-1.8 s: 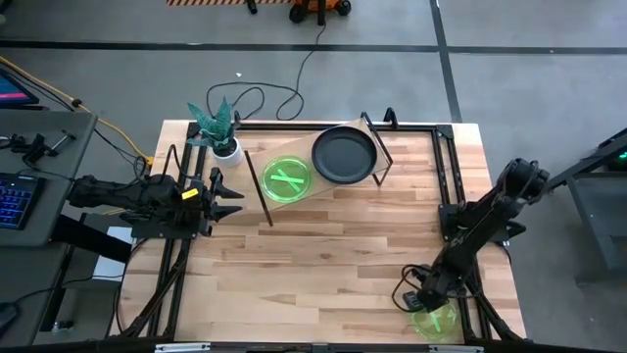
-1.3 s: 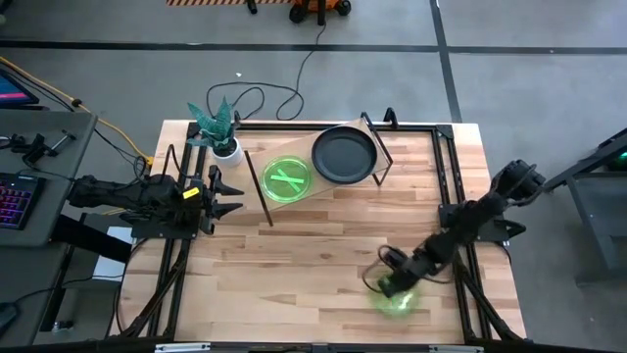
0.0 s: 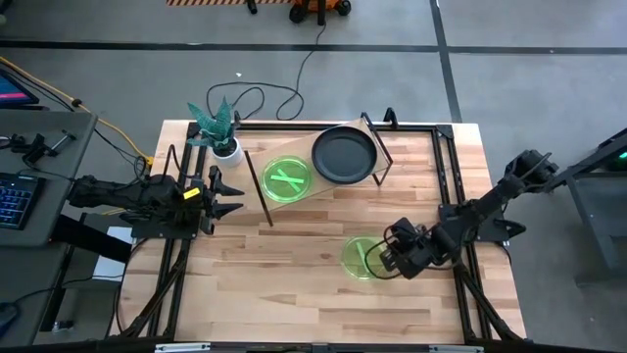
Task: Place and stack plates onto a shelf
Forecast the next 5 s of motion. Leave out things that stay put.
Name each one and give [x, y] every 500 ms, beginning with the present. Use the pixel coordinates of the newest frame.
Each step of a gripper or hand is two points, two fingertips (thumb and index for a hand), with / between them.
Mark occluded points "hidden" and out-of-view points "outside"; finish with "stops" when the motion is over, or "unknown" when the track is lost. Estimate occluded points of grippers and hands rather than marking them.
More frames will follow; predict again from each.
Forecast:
translucent green plate: [363, 258] [363, 258] [362, 258] [358, 259] [349, 264] [329, 271] [302, 221] [291, 177] [288, 169] [288, 170] [287, 177]
black plate: [344, 155] [344, 155] [344, 155] [344, 155] [344, 155] [344, 155] [344, 155] [341, 145] stops
robot's right gripper: [387, 246]/[387, 246] [385, 244]/[394, 239] [381, 253]/[391, 248] [375, 257]/[381, 254] [374, 253]/[374, 253] [346, 254]/[346, 254] [321, 214]/[321, 214] [309, 158]/[309, 158] [308, 153]/[308, 153] [305, 149]/[305, 149] [299, 154]/[303, 151]

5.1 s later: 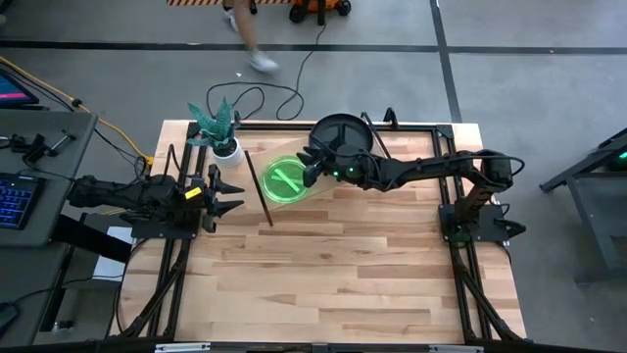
hand on the right: outside [333, 15]/[328, 22] [451, 59]/[448, 69] outside outside outside outside outside outside outside outside
robot's left gripper: [244, 192]/[244, 202] [244, 193]/[244, 202] [244, 192]/[244, 202] [244, 192]/[244, 202] [244, 187]/[244, 196] [247, 198]/[247, 199] [247, 209]/[247, 209] stops
robot's right gripper: [298, 154]/[303, 149] [321, 143]/[325, 140] [338, 152]/[338, 152] [345, 157]/[345, 157] [346, 163]/[346, 163] [363, 177]/[363, 177] [384, 193]/[384, 193] [384, 200]/[384, 200] [387, 202]/[387, 202] stops

